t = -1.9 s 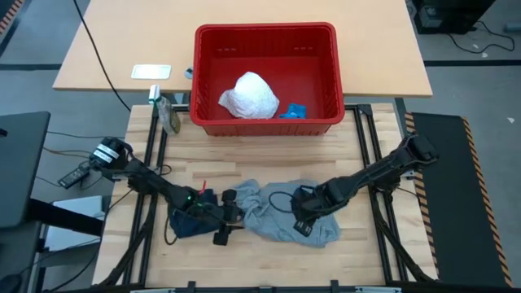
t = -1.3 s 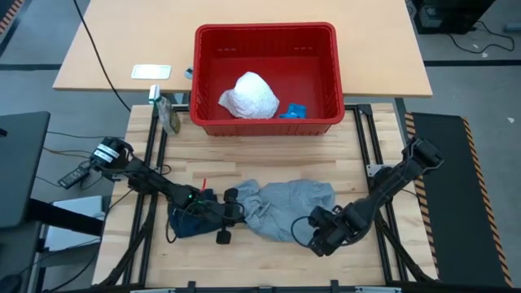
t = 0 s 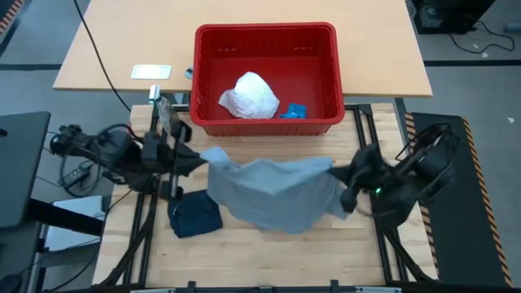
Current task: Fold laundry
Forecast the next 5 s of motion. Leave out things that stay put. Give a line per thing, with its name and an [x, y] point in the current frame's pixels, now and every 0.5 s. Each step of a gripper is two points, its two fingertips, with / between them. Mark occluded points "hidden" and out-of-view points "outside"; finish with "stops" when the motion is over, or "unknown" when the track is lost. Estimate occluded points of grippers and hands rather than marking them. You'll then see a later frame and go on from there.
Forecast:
grey t-shirt: [274, 190] [276, 161] [277, 132] [279, 145] [280, 169] [279, 202] [279, 207] stops
robot's left gripper: [211, 159]/[211, 159] [197, 122]/[197, 122] [183, 93]/[183, 93] [183, 98]/[183, 98] [224, 213]/[224, 213] [221, 242]/[221, 244] [220, 200]/[226, 207] [219, 190]/[226, 197] [227, 194]/[230, 197] [230, 197]/[230, 197] [235, 201]/[235, 201]
robot's right gripper: [330, 170]/[330, 170] [351, 124]/[351, 124] [378, 84]/[378, 84] [393, 67]/[393, 67] [340, 183]/[340, 183] [343, 260]/[345, 257] [334, 220]/[345, 214] [335, 219]/[346, 217] [334, 215]/[344, 214] [330, 212]/[336, 210] [324, 210]/[324, 210]

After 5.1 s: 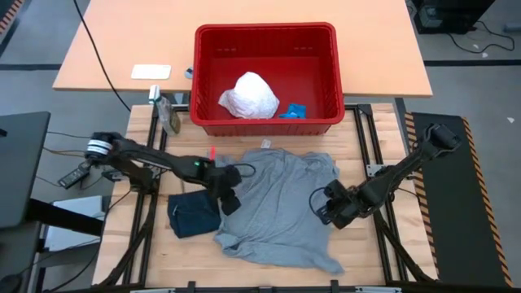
grey t-shirt: [278, 208] [275, 176] [268, 182] [274, 196] [274, 197] [274, 197] [274, 197] [273, 191] [275, 168] [275, 149] [273, 181]
robot's left gripper: [236, 199]/[236, 199] [219, 162]/[219, 162] [208, 180]/[208, 180] [214, 204]/[214, 204] [216, 207]/[216, 207] [217, 205]/[217, 205] [219, 200]/[219, 200] [209, 186]/[209, 186] [195, 143]/[195, 143] [190, 114]/[190, 114] [208, 181]/[208, 181]
robot's right gripper: [327, 205]/[327, 205] [345, 161]/[346, 161] [340, 202]/[340, 202] [324, 252]/[325, 251] [331, 235]/[341, 231] [320, 230]/[328, 228] [321, 228]/[322, 228] [330, 198]/[330, 198] [355, 138]/[355, 138] [379, 104]/[379, 104] [348, 179]/[348, 179]

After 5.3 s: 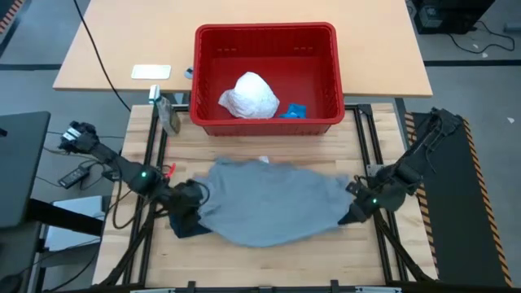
grey t-shirt: [272, 201] [278, 197] [278, 192] [278, 190] [278, 190] [278, 190] [275, 196] [270, 203] [265, 209] stops
robot's left gripper: [200, 218]/[200, 218] [208, 169]/[208, 169] [219, 146]/[219, 146] [215, 150]/[220, 154] [246, 172]/[250, 176] [245, 193]/[250, 197] [240, 176]/[242, 183] [245, 210]/[244, 218] [256, 259]/[250, 271] [275, 266]/[268, 278] [266, 268]/[266, 268]
robot's right gripper: [339, 224]/[339, 224] [346, 207]/[346, 207] [344, 193]/[344, 193] [342, 188]/[343, 188] [327, 182]/[332, 180] [328, 194]/[331, 191] [309, 243]/[311, 242] [298, 253]/[299, 249] [304, 260]/[299, 251] [313, 275]/[301, 261] [301, 264]/[300, 263]

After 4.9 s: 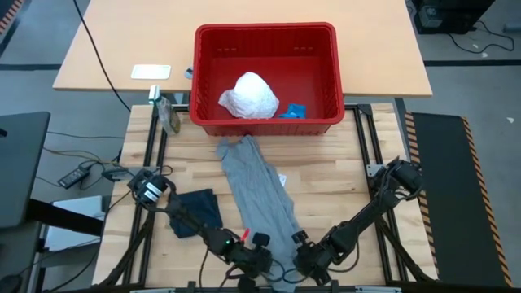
grey t-shirt: [264, 212] [261, 206] [258, 192] [256, 186] [256, 186] [256, 186] [256, 186] [256, 186] [256, 186] [270, 209] [270, 199]
robot's left gripper: [268, 268]/[268, 269] [269, 258]/[269, 258] [253, 213]/[253, 214] [243, 198]/[249, 204] [233, 219]/[236, 226] [243, 224]/[246, 230] [248, 231]/[251, 241] [250, 225]/[252, 240] [249, 235]/[250, 237] [248, 238]/[248, 238] [251, 200]/[251, 200]
robot's right gripper: [301, 267]/[298, 261] [295, 257]/[294, 256] [280, 212]/[280, 211] [272, 194]/[275, 182] [280, 229]/[278, 219] [260, 193]/[262, 184] [277, 218]/[275, 209] [280, 231]/[278, 221] [286, 234]/[285, 230] [291, 246]/[291, 245] [291, 211]/[292, 210]

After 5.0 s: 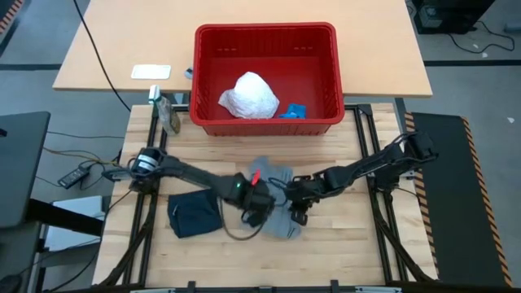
grey t-shirt: [270, 199] [270, 197] [269, 194] [269, 194] [271, 202] [270, 201] [266, 183] [256, 167] [238, 161] [228, 159] [231, 168]
robot's left gripper: [251, 200]/[251, 200] [254, 192]/[257, 199] [258, 210]/[259, 219] [254, 223]/[253, 234] [251, 223]/[250, 231] [258, 216]/[258, 217] [256, 178]/[257, 178] [248, 166]/[248, 166] [227, 156]/[228, 156] [212, 162]/[212, 162] [217, 179]/[218, 179]
robot's right gripper: [291, 211]/[292, 210] [287, 198]/[291, 189] [282, 227]/[282, 217] [286, 235]/[286, 225] [288, 234]/[288, 232] [288, 231]/[288, 231] [281, 190]/[282, 189] [286, 158]/[293, 153] [291, 159]/[299, 154] [288, 164]/[296, 159] [274, 173]/[279, 166]

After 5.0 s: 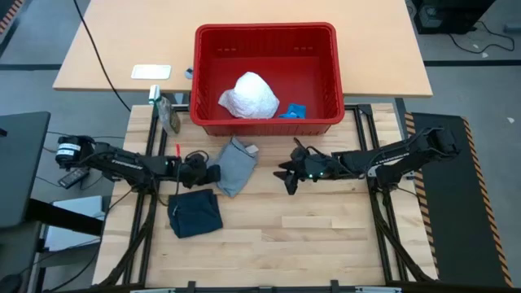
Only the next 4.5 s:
grey t-shirt: [231, 168] [234, 180] [236, 190] [276, 208] [294, 215] [304, 218] [306, 220] [310, 229] [313, 238] [313, 235]
robot's left gripper: [217, 179]/[218, 179] [225, 195]/[227, 196] [225, 198]/[228, 200] [225, 195]/[226, 198] [241, 196]/[244, 200] [269, 224]/[274, 228] [284, 223]/[287, 225] [299, 229]/[299, 229] [294, 240]/[294, 240] [293, 239]/[293, 239]
robot's right gripper: [274, 173]/[279, 166] [241, 179]/[245, 173] [233, 188]/[236, 184] [273, 211]/[274, 206] [305, 214]/[307, 209] [316, 224]/[317, 220] [309, 230]/[311, 225] [294, 237]/[295, 232] [298, 233]/[299, 228] [299, 228]/[301, 223]

